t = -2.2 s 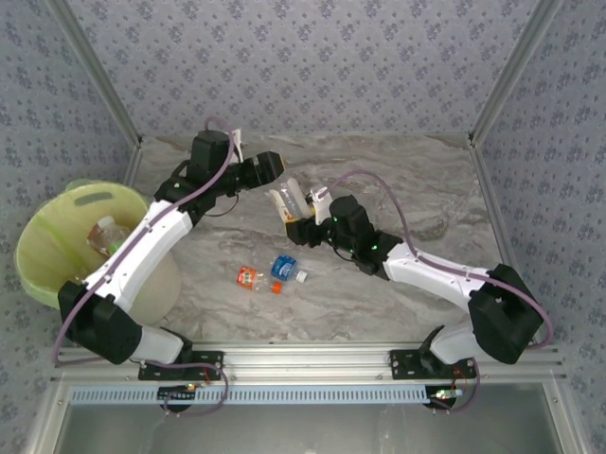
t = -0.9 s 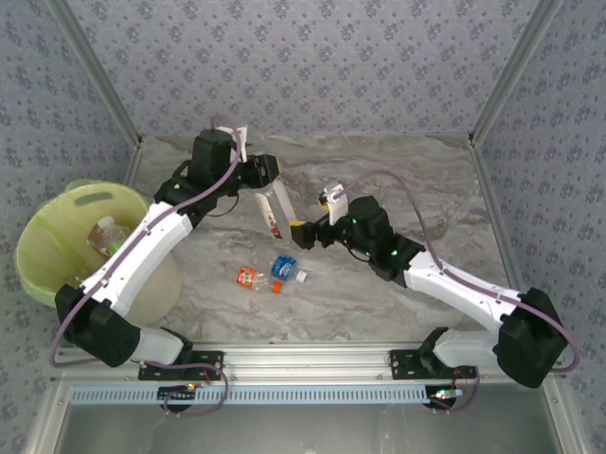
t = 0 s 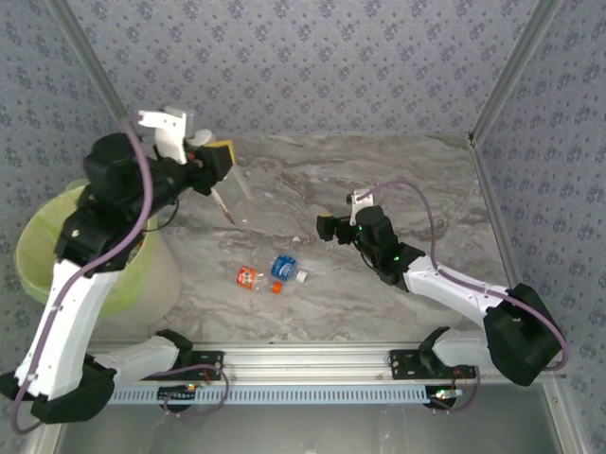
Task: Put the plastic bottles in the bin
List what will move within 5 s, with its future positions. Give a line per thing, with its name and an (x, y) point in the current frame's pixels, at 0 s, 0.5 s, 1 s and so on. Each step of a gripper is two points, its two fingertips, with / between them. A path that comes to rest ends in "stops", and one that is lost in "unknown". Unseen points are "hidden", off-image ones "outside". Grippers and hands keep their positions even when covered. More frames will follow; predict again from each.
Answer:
large clear bottle with green neck band: (226, 184) (118, 172) (74, 202) hidden hidden hidden hidden (73, 245) stops
small bottle with orange label: (257, 280) (257, 280) (257, 280) (257, 280) (257, 280) (257, 280) (257, 280) (256, 281) (256, 284) (260, 281) (252, 266)
robot's left gripper: (215, 139)/(230, 144) (93, 131)/(118, 131) (20, 170)/(42, 163) (19, 209)/(38, 201) (8, 219)/(54, 201) (64, 182)/(115, 166) (202, 199)/(238, 186) (225, 258)/(246, 231) (233, 285)/(246, 263) (243, 282)/(254, 263) (241, 277)/(249, 265)
robot's right gripper: (323, 215)/(355, 211) (320, 213)/(352, 207) (317, 211)/(349, 206) (315, 210)/(347, 205) (313, 208)/(344, 202) (320, 204)/(353, 200) (339, 203)/(372, 205) (347, 211)/(381, 214) (352, 215)/(385, 219) stops

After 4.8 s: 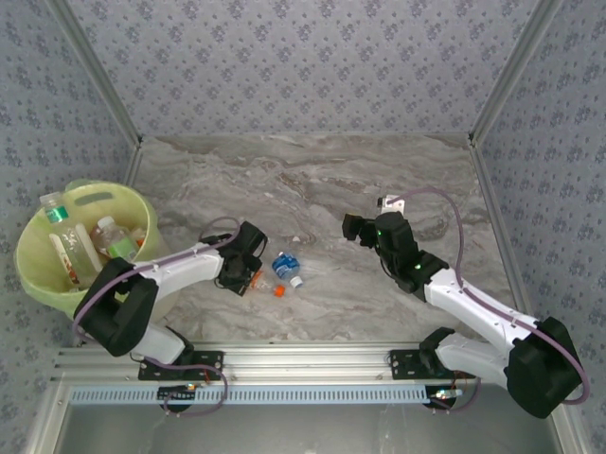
small bottle with orange label: (261, 282) (239, 242) (134, 201) (112, 219) (127, 219) stops
small bottle with blue label: (287, 269) (294, 266) (288, 269) (291, 267) (291, 268) (290, 268) (290, 269) (279, 246) (268, 223) (230, 199) hidden
robot's left gripper: (243, 286)/(252, 271) (228, 228)/(241, 219) (111, 171)/(133, 163) (83, 218)/(115, 197) (181, 189)/(222, 181) (245, 244)/(278, 236) (273, 255)/(305, 249) (279, 258)/(302, 255) (270, 218)/(291, 217) (218, 183)/(242, 181) (93, 187)/(122, 176)
robot's right gripper: (351, 215)/(385, 219) (349, 215)/(382, 218) (344, 213)/(376, 215) (341, 212)/(374, 213) (341, 212)/(374, 213) (344, 215)/(377, 216) (345, 215)/(378, 217) (349, 215)/(383, 218) (345, 213)/(378, 214) (305, 228)/(332, 210) (284, 223)/(309, 199)

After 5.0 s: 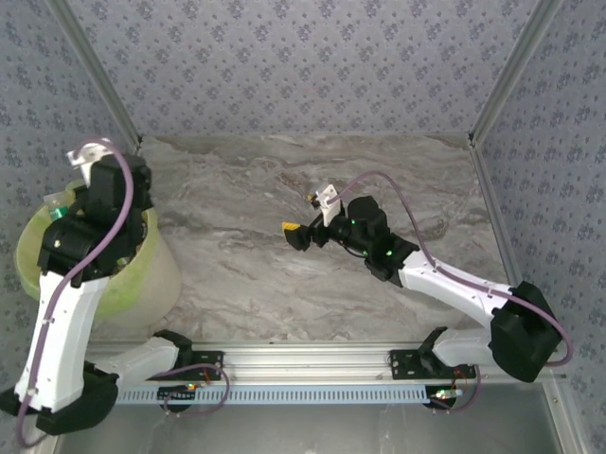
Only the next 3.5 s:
large clear bottle with green neck band: (74, 245) hidden hidden (74, 244) (74, 244) (74, 244) (68, 244) (61, 244)
small bottle with orange label: (127, 219) (127, 219) (127, 219) (127, 219) (127, 219) (127, 219) (121, 219) (114, 219)
small bottle with blue label: hidden hidden hidden (106, 264) (106, 264) (106, 264) (101, 264) (94, 264)
bin with green liner: (97, 254) (97, 254) (97, 254) (97, 254) (97, 254) (97, 254) (91, 255) (84, 255)
robot's left gripper: (95, 186)/(124, 176) (39, 253)/(62, 232) (53, 269)/(73, 234) (71, 221)/(96, 185) (176, 169)/(216, 159) (190, 213)/(225, 218) (179, 220)/(211, 221) (173, 220)/(205, 217)
robot's right gripper: (284, 223)/(309, 199) (284, 220)/(310, 196) (285, 222)/(309, 198) (289, 216)/(316, 195) (315, 201)/(348, 186) (411, 201)/(448, 209) (423, 225)/(456, 236) (411, 215)/(444, 220)

